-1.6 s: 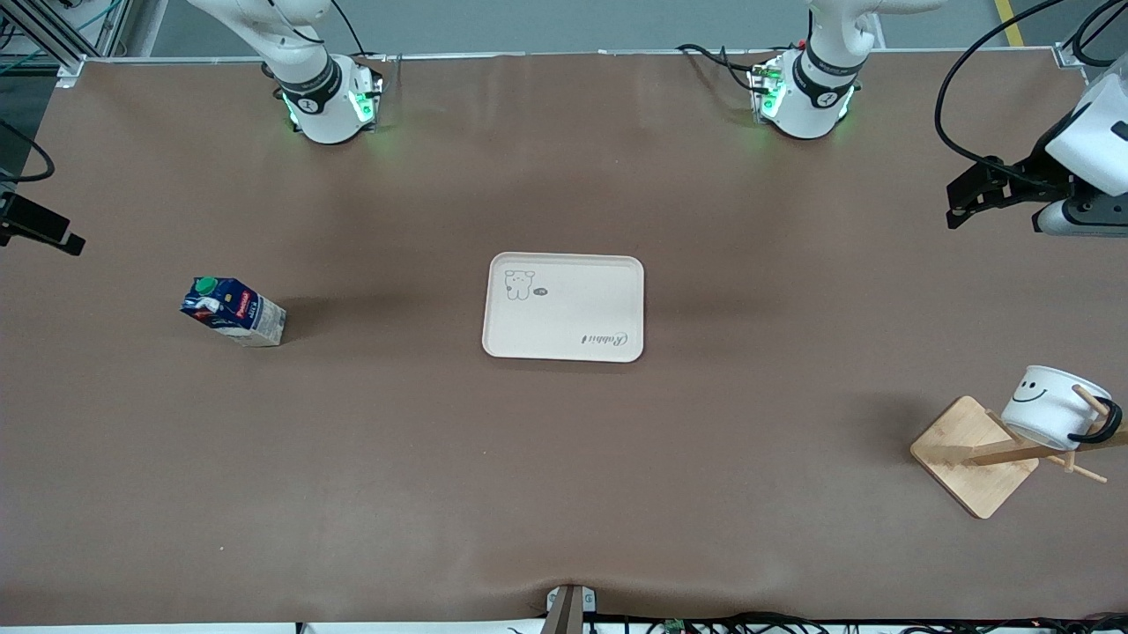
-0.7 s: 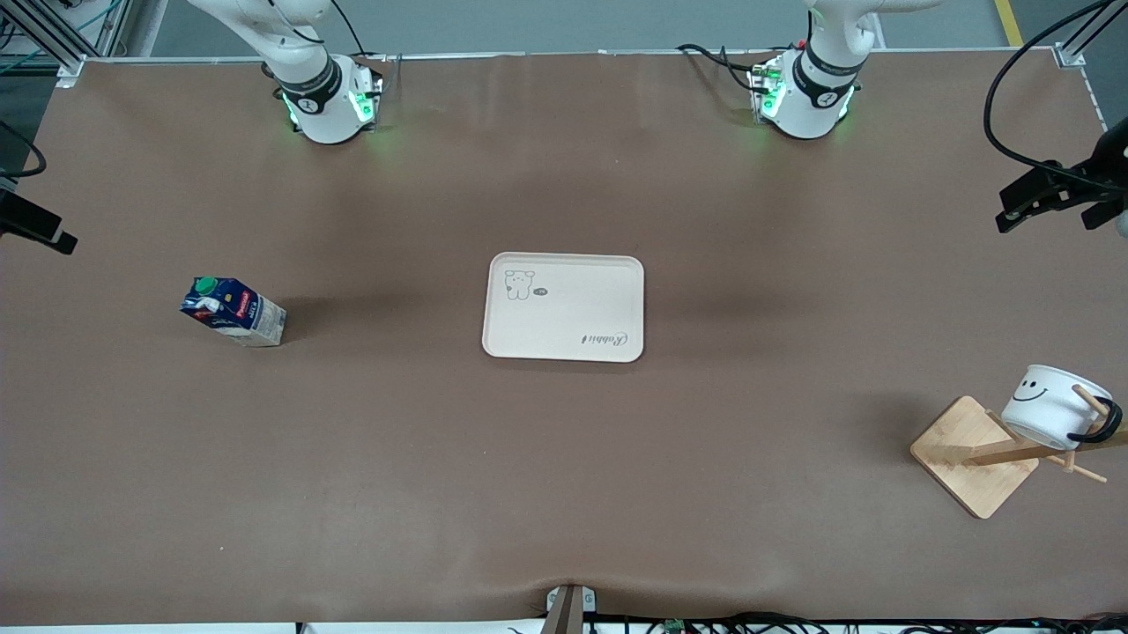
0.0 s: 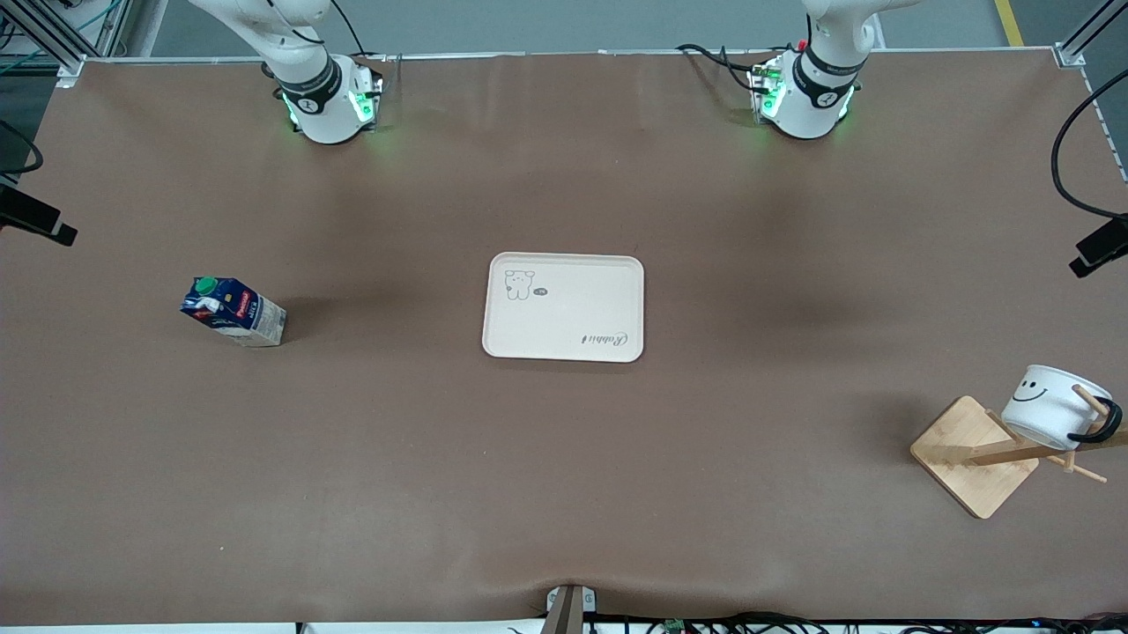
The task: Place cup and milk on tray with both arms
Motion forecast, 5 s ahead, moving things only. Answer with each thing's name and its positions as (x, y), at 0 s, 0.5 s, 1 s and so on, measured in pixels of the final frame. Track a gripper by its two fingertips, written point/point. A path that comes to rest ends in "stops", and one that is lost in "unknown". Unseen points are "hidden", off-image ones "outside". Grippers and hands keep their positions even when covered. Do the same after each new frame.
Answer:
white smiley mug: (1057, 407) (1057, 407) (1057, 407) (1057, 407) (1057, 407) (1059, 417) (1064, 402) (1051, 372) (1002, 344) (905, 335) (799, 328)
robot's left gripper: (1077, 271)/outside (1054, 302)/(1106, 284) (1041, 340)/(1083, 322) (1027, 381)/(1061, 365) (1043, 403)/(1077, 387) (1040, 418)/(1059, 409) (1039, 412)/(1042, 411) (1023, 382)/(1026, 381) (975, 352)/(978, 351) (878, 342)/(881, 341) (767, 333)/(770, 332)
robot's right gripper: (3, 228)/(71, 238) (4, 228)/(71, 238) (2, 231)/(69, 240) (0, 234)/(69, 243) (1, 234)/(69, 243) (4, 235)/(72, 245) (3, 252)/(71, 262) (22, 255)/(89, 263) (50, 265)/(113, 272) (70, 288)/(131, 295) (94, 299)/(151, 305)

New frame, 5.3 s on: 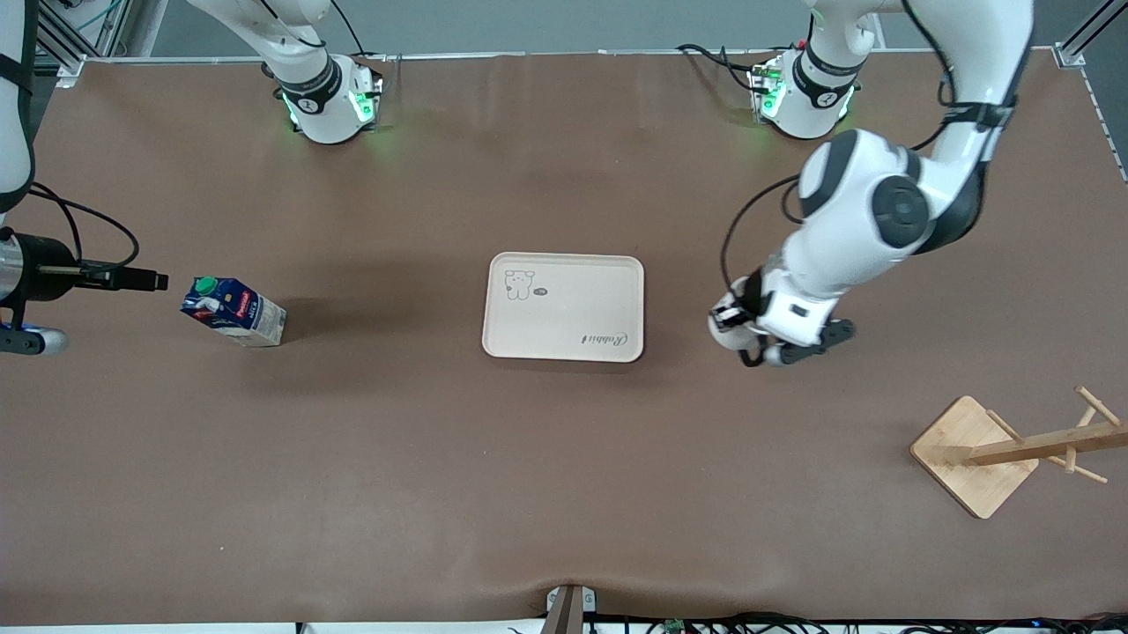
white smiley mug: (742, 324) hidden hidden hidden hidden hidden hidden (610, 313) stops
blue milk carton: (234, 312) (234, 312) (234, 312) (234, 312) (234, 312) (226, 295) (280, 286) (412, 284) (496, 290) (515, 296) (515, 296)
robot's left gripper: (718, 326)/(721, 325) (647, 306)/(650, 305) (613, 305)/(616, 303) (599, 307)/(601, 306) (599, 317)/(602, 315) (591, 325)/(599, 318) (578, 357)/(609, 328) (653, 384)/(691, 348) (770, 382)/(818, 347) (897, 365)/(955, 335) (942, 325)/(1010, 300)
robot's right gripper: (107, 275)/(163, 282) (107, 275)/(161, 285) (137, 294)/(187, 305) (172, 297)/(219, 307) (190, 308)/(229, 316) (178, 293)/(213, 300) (230, 286)/(262, 291) (398, 282)/(429, 291) (485, 294)/(514, 303) (490, 295)/(518, 304) (482, 290)/(531, 306)

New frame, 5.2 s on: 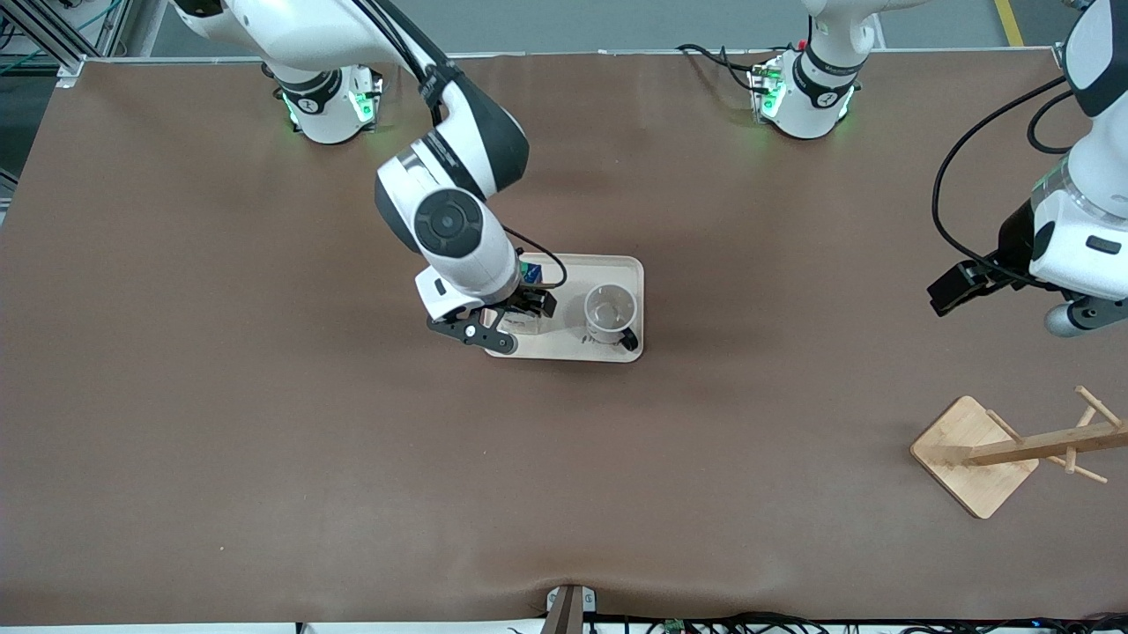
robot's left gripper: (939, 309)/(1007, 284) (955, 275)/(1028, 252) (976, 211)/(1059, 198) (968, 184)/(1052, 176) (950, 186)/(1032, 182) (935, 196)/(1014, 194) (923, 201)/(999, 200) (926, 201)/(1002, 200) (926, 198)/(1002, 198) (928, 201)/(1004, 200) (932, 206)/(1008, 204)
robot's right gripper: (488, 297)/(538, 312) (410, 298)/(462, 325) (223, 264)/(285, 291) (110, 250)/(178, 258) (70, 224)/(140, 231) (59, 223)/(128, 230) (62, 223)/(131, 229) (50, 224)/(120, 231) (42, 231)/(116, 233) (32, 230)/(105, 232) (27, 228)/(101, 230)

